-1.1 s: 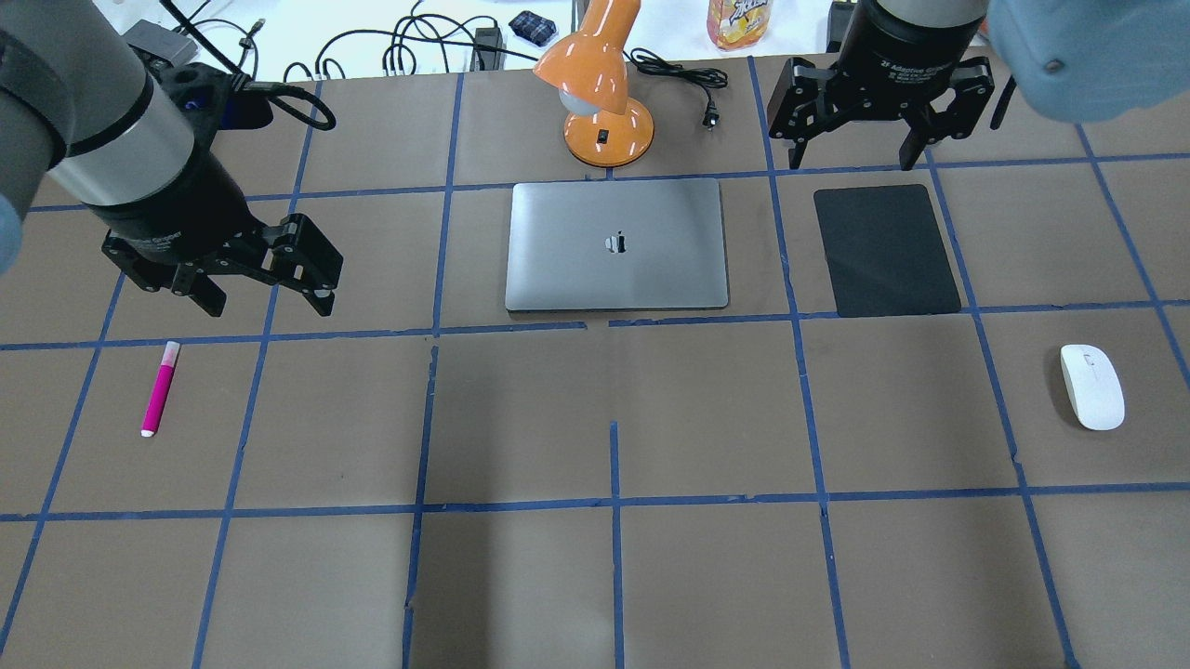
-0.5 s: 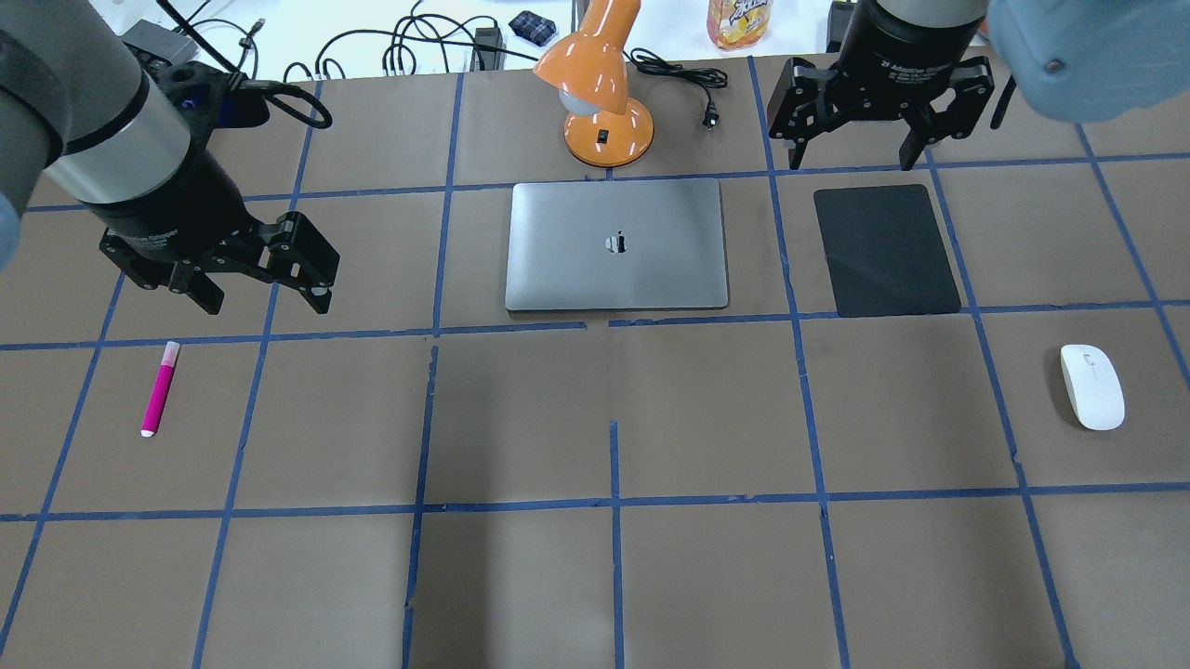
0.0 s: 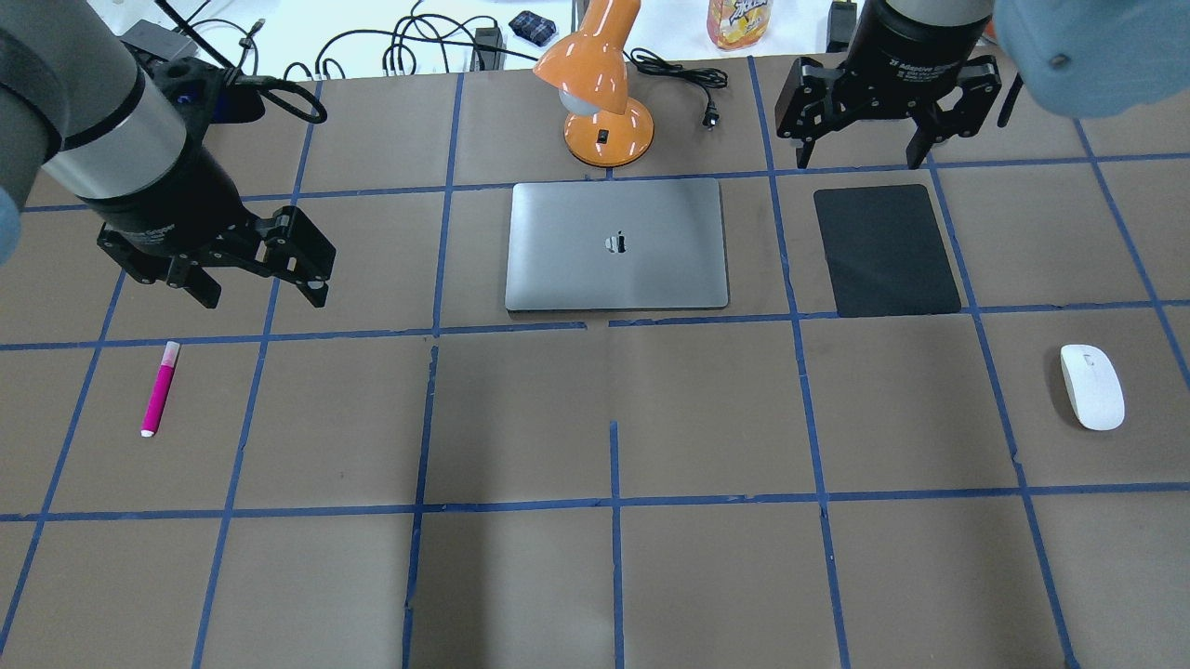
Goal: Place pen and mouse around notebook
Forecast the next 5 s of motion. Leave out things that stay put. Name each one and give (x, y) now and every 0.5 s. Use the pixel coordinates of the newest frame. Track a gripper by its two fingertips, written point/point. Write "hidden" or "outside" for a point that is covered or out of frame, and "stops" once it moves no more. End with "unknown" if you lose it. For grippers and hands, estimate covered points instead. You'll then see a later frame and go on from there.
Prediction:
pink pen: (160, 388) (160, 388) (160, 388) (160, 388) (160, 388) (160, 388) (160, 388) (160, 388) (158, 388) (158, 342) (186, 308)
white computer mouse: (1091, 387) (1091, 387) (1091, 387) (1091, 387) (1091, 387) (1091, 387) (1091, 387) (1092, 378) (1096, 337) (967, 258) (900, 227)
robot's left gripper: (221, 299)/(318, 298) (161, 287)/(259, 275) (111, 289)/(203, 276) (68, 316)/(146, 309) (92, 361)/(160, 358) (106, 385)/(170, 379) (124, 395)/(183, 389) (143, 393)/(180, 390) (160, 390)/(171, 389) (152, 348)/(164, 346) (202, 307)/(214, 304)
robot's right gripper: (804, 160)/(906, 161) (899, 145)/(1000, 139) (1065, 181)/(1157, 167) (1119, 281)/outside (1086, 360)/(1160, 356) (1060, 385)/(1129, 383) (1058, 386)/(1123, 386) (1069, 383)/(1115, 384) (1067, 325)/(1115, 324) (952, 252)/(996, 249) (873, 229)/(914, 227)

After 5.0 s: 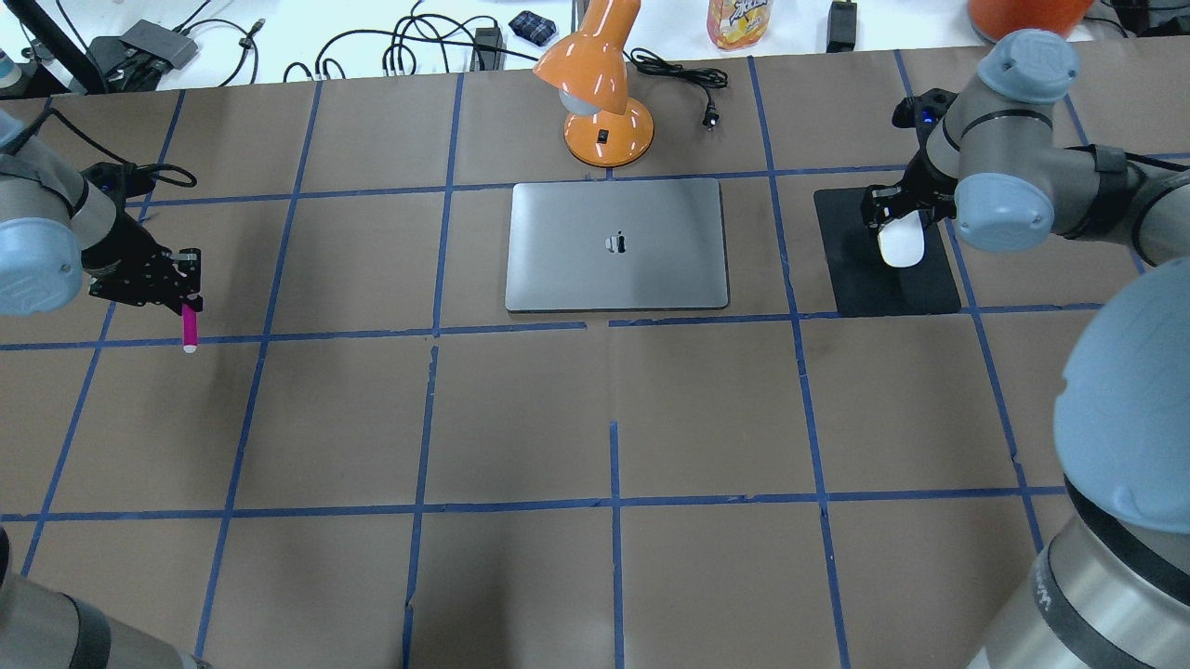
pink pen: (188, 307) (278, 284) (372, 281) (450, 285) (568, 336) (593, 355) (610, 370) stops
robot's left gripper: (205, 307)/(218, 303) (275, 290)/(286, 284) (375, 290)/(385, 282) (477, 300)/(485, 290) (566, 345)/(571, 334) (607, 377)/(610, 366) (607, 385)/(619, 354) (560, 358)/(598, 306) (448, 299)/(505, 260) (333, 258)/(405, 235) (269, 271)/(354, 259)
robot's right gripper: (872, 229)/(913, 227) (867, 236)/(908, 234) (866, 224)/(930, 221) (914, 186)/(995, 184) (855, 162)/(950, 162) (843, 176)/(945, 175) (845, 170)/(950, 171) (833, 163)/(936, 165) stops

